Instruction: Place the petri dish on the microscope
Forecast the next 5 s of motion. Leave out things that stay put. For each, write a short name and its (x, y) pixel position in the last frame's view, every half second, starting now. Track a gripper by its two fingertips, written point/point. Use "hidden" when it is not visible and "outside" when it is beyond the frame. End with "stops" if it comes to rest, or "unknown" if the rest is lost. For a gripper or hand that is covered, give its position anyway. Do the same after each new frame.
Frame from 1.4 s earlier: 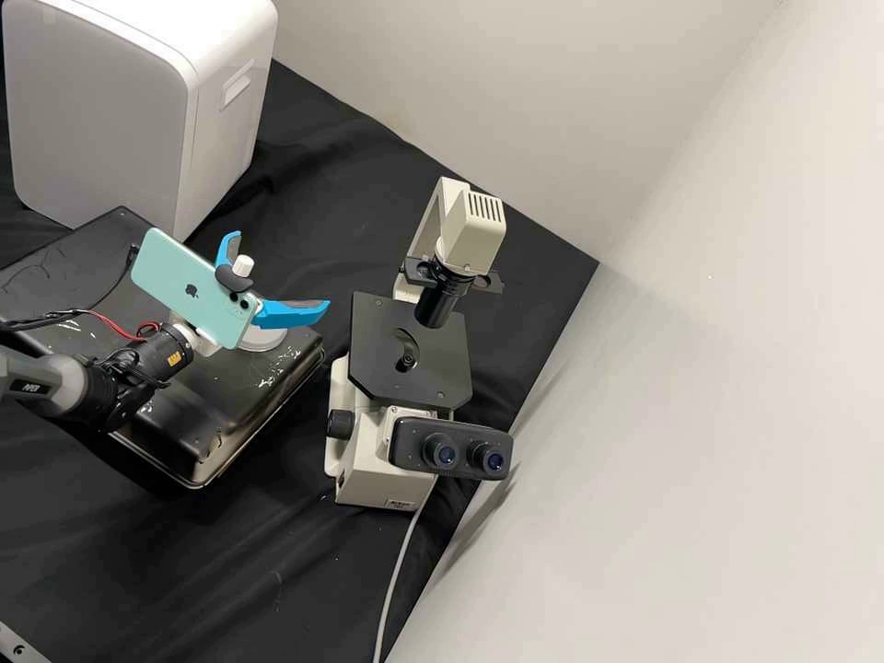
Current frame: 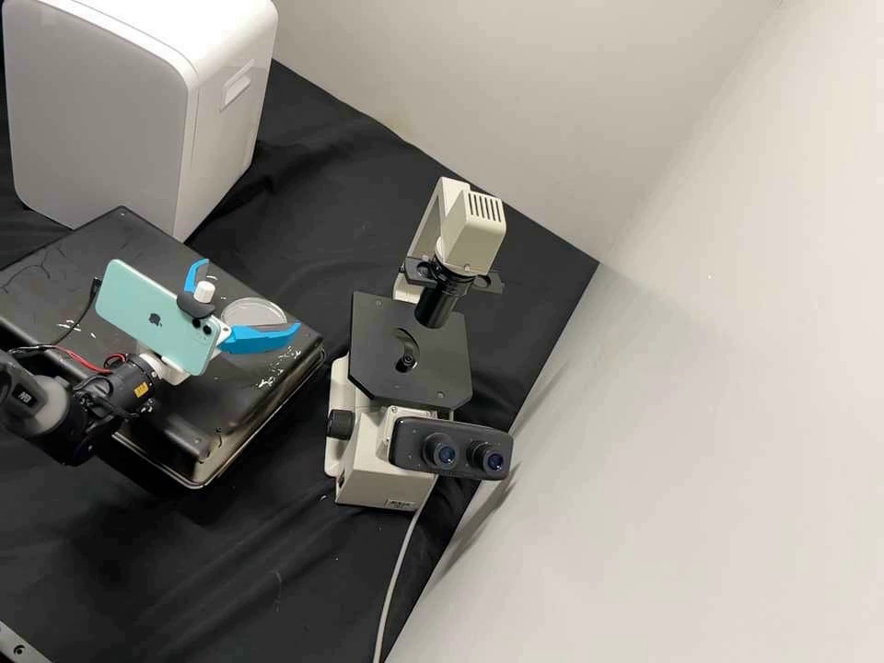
clear round petri dish: (254, 323) (254, 323) (254, 323) (258, 324) (263, 325) (267, 327) (273, 328) (277, 330) (279, 330) (279, 329) (301, 304)
blue two-finger gripper: (207, 260)/(300, 323) (211, 269)/(299, 332) (214, 278)/(298, 341) (224, 280)/(308, 345) (234, 283)/(317, 349) (244, 285)/(323, 350) (252, 288)/(323, 347) (261, 289)/(322, 344) (267, 290)/(322, 341) (268, 290)/(322, 343) (289, 263)/(347, 319)

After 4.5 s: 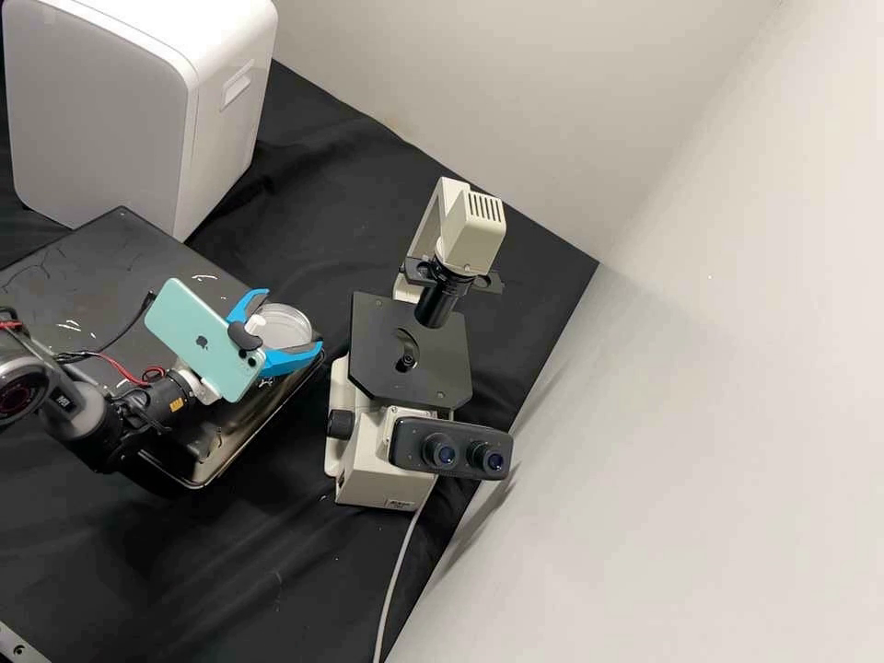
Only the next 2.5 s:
clear round petri dish: (279, 329) (302, 304) (316, 314) (330, 324) (356, 338) (382, 341)
blue two-finger gripper: (268, 290)/(322, 343) (289, 263)/(347, 320) (306, 273)/(360, 330) (322, 283)/(373, 341) (349, 297)/(397, 356) (377, 299)/(421, 358)

